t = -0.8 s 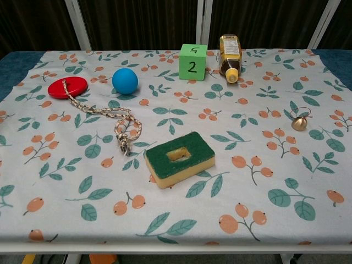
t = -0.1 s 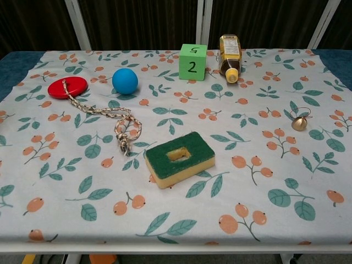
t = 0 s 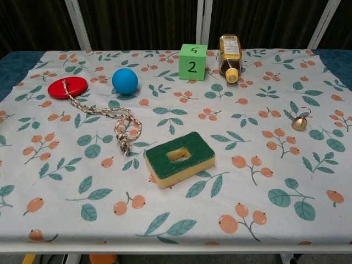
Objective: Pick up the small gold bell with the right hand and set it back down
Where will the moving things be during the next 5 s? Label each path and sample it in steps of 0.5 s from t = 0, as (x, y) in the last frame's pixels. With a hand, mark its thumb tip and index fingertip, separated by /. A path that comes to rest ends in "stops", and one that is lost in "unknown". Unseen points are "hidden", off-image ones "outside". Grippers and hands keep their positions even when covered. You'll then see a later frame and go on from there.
small gold bell with red string: (299, 123) (299, 123) (299, 123) (299, 123) (299, 123) (299, 123) (299, 123) (300, 115) (307, 73) (316, 40) (322, 46)
right robot hand: outside (335, 120)/(300, 70) (318, 122)/(291, 90) (306, 122)/(289, 105) (304, 120)/(296, 111) (304, 119)/(300, 114) (304, 118)/(303, 115) (306, 110)/(305, 107) (316, 67)/(316, 63) (328, 34)/(328, 28) (335, 40)/(334, 35)

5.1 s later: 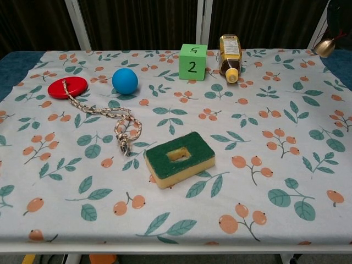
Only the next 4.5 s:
small gold bell with red string: (324, 47) (317, 77) (321, 72) (311, 73) (312, 69) (319, 76) (323, 94) (306, 124) stops
right robot hand: (337, 41)/(335, 36) (325, 71)/(325, 67) (329, 65)/(329, 62) (320, 67)/(321, 64) (322, 63)/(322, 59) (327, 71)/(328, 66) (332, 88)/(332, 84) (313, 119)/(312, 116) (316, 120)/(315, 116) (350, 112)/(351, 88)

